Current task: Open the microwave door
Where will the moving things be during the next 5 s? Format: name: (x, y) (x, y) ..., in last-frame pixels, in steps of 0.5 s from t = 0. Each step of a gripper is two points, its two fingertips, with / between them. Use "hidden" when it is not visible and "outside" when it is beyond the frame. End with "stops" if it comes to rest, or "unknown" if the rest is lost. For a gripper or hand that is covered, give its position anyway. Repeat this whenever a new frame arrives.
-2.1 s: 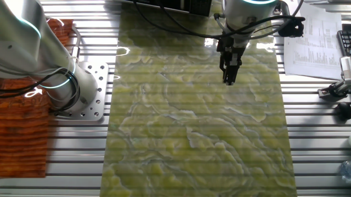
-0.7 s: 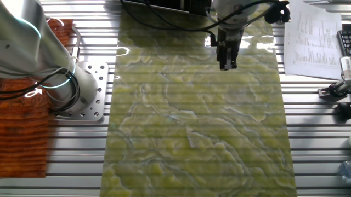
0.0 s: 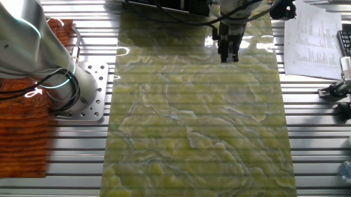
gripper: (224, 57)/(224, 57) (225, 46)/(225, 46) (229, 35)/(229, 35) (231, 25)/(231, 25) (235, 20)/(235, 20) (235, 20)/(235, 20) (234, 20)/(234, 20) (233, 17)/(233, 17) (225, 8)/(225, 8) (223, 7)/(223, 7) (222, 4)/(222, 4)

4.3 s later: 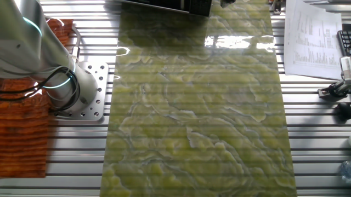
gripper: (223, 7)/(223, 7) (223, 6)/(223, 6) outside outside outside outside outside outside outside stops

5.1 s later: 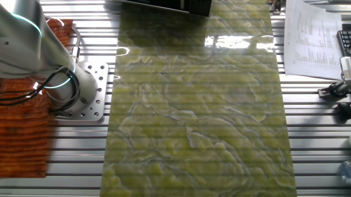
gripper: outside outside outside outside outside outside outside outside outside (191, 1)/(196, 5) (196, 7)/(196, 7)

